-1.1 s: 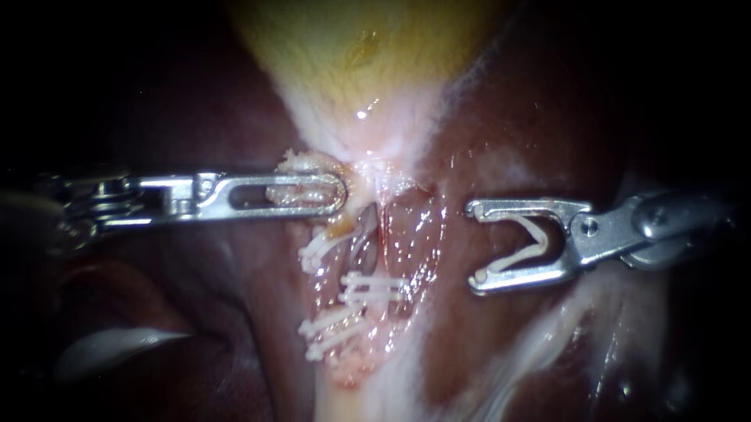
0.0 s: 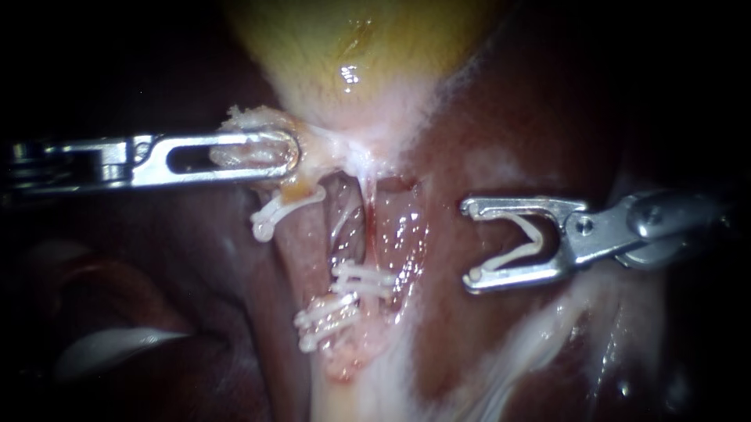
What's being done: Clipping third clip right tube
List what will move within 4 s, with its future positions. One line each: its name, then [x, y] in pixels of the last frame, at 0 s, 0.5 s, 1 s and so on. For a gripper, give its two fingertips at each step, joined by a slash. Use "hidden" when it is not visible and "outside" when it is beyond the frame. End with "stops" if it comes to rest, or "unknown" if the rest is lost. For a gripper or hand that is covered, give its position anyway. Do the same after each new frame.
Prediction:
white plastic clip: [505, 241] [455, 231] [400, 229] [377, 231] [376, 228] [374, 226] [374, 224] [376, 205] [380, 197]
right gripper: [462, 206]/[465, 284] [419, 203]/[413, 270] [372, 201]/[361, 257] [350, 203]/[339, 258] [344, 202]/[336, 255] [339, 201]/[334, 252] [336, 202]/[333, 248] [337, 194]/[335, 220] [339, 192]/[338, 206]

